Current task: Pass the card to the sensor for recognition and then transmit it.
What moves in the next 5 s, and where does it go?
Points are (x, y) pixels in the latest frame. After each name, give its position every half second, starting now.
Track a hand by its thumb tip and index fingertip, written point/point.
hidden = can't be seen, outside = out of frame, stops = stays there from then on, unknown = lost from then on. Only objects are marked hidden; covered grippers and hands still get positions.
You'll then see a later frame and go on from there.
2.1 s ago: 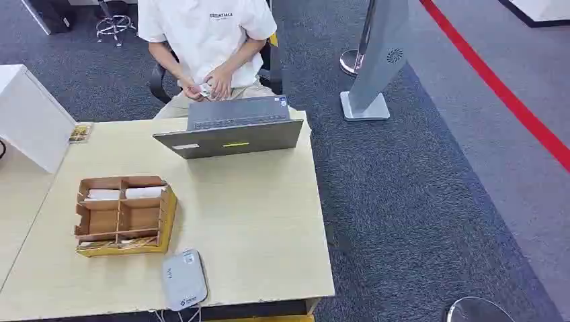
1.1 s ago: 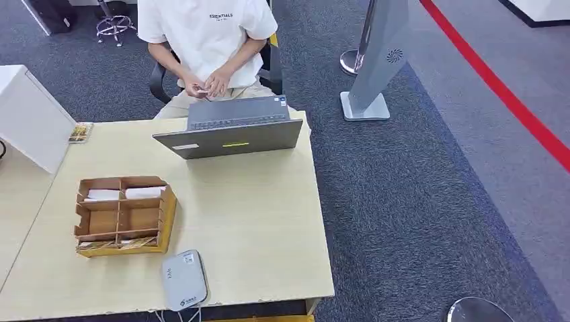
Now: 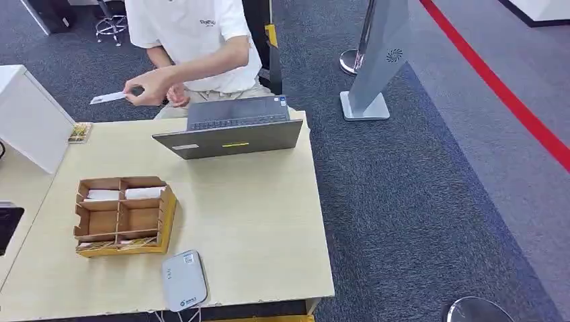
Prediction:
white card: (108, 97) (57, 153) hidden hidden (75, 151) (150, 190) (158, 222) (161, 249) (160, 259) (158, 270) (160, 284)
robot hand: outside (32, 166)/(2, 144) (53, 145)/(45, 101) (51, 142)/(48, 112) (67, 149)/(68, 131) (140, 192)/(144, 180) (146, 225)/(149, 215) (148, 253)/(151, 244) (146, 264)/(148, 254) (143, 274)/(144, 264) (147, 286)/(148, 277)
human hand on the left: (182, 96)/(177, 104) (192, 97)/(188, 103) (193, 96)/(189, 102) (193, 95)/(188, 102) (191, 93)/(186, 101) (186, 88)/(183, 98) (192, 84)/(190, 95) (195, 82)/(194, 93) (196, 83)/(195, 95) stops
human hand on the right: (126, 95)/(125, 89) (71, 147)/(69, 140) (85, 136)/(85, 132) (97, 113)/(97, 108) (120, 94)/(119, 93) (175, 89)/(172, 103) (183, 81)/(183, 96) (189, 76)/(190, 92) (191, 77)/(192, 94) stops

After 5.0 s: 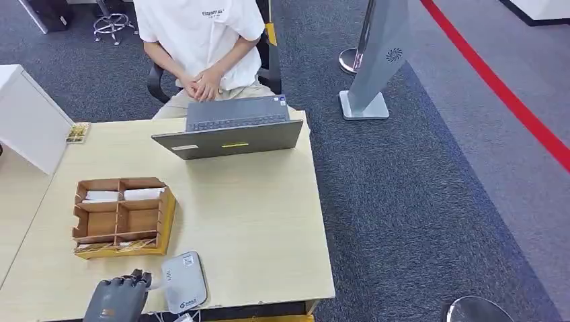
white card: (160, 284) (158, 291) (153, 294) (139, 263) (86, 215) (11, 162) (9, 166) (111, 142) (140, 135) (144, 135) (146, 135)
robot hand: (147, 286)/(148, 277) (144, 293)/(146, 283) (139, 297)/(140, 287) (126, 266)/(127, 257) (68, 224)/(69, 213) outside outside (2, 188)/(0, 151) (46, 217)/(43, 176) (102, 255)/(97, 208) (124, 271)/(119, 220)
human hand on the left: (198, 85)/(197, 97) (198, 86)/(197, 98) (198, 86)/(197, 98) (201, 91)/(200, 98) (203, 95)/(198, 101) (201, 93)/(197, 100) (198, 94)/(195, 100) (196, 93)/(193, 101) (193, 92)/(189, 101) stops
human hand on the right: (194, 78)/(196, 96) (194, 80)/(196, 97) (194, 79)/(196, 97) (171, 77)/(158, 77) (155, 125)/(124, 132) (87, 150)/(40, 149) (59, 156)/(28, 166) (128, 133)/(119, 140) (157, 109)/(153, 120) (170, 88)/(166, 104) (173, 77)/(169, 93)

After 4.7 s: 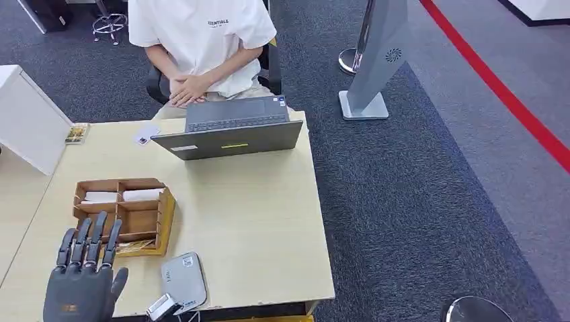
robot hand: (124, 270)/(118, 221) (124, 272)/(120, 220) (124, 271)/(122, 218) (129, 262)/(127, 211) (141, 253)/(141, 203) (153, 245)/(154, 194) (162, 239)/(164, 188) (159, 242)/(162, 192) (158, 247)/(160, 198) (157, 253)/(157, 204) (149, 253)/(146, 204)
human hand on the left: (189, 91)/(183, 103) (191, 90)/(186, 101) (194, 88)/(189, 97) (196, 83)/(190, 92) (198, 85)/(192, 94) (201, 87)/(194, 96) stops
human hand on the right: (175, 79)/(171, 98) (171, 76)/(168, 90) (167, 71)/(165, 81) (167, 61)/(162, 73) (165, 60)/(160, 70) (162, 59)/(157, 68) stops

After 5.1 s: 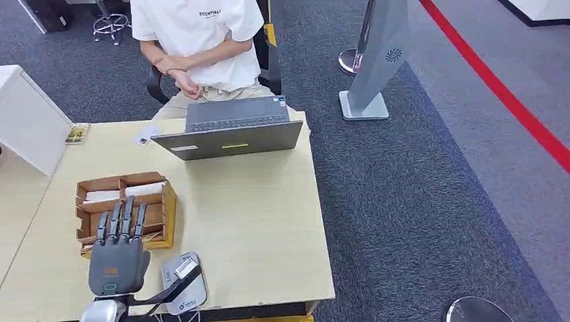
brown card: (142, 238) (142, 238) (142, 238) (142, 238) (142, 238) (142, 238) (142, 238) (143, 237) (145, 235) (143, 229) (129, 227)
robot hand: (147, 253)/(143, 204) (139, 251)/(132, 200) (136, 250)/(128, 199) (138, 249)/(133, 199) (140, 251)/(135, 201) (141, 253)/(137, 203) (142, 249)/(139, 214) (140, 244)/(139, 226) (137, 240)/(138, 229) (133, 234)/(134, 225) (119, 230)/(122, 220)
human hand on the right: (160, 57)/(154, 65) (161, 57)/(156, 66) (162, 57)/(157, 67) (161, 57)/(156, 67) (161, 57)/(156, 67) (161, 57)/(156, 67) (161, 57)/(156, 67) (161, 57)/(156, 67) (160, 57)/(155, 67) (157, 75)/(144, 79) (154, 113)/(143, 118)

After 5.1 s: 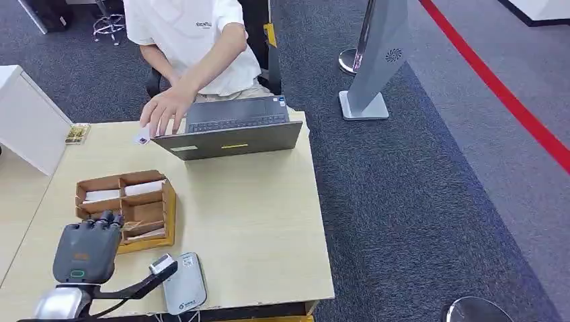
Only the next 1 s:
brown card: (126, 227) (81, 167) (66, 166)
robot hand: (117, 229)/(119, 219) (69, 173)/(71, 162) (55, 173)/(58, 161)
human hand on the right: (153, 121)/(142, 125) (108, 111)/(115, 145) (77, 141)/(76, 147)

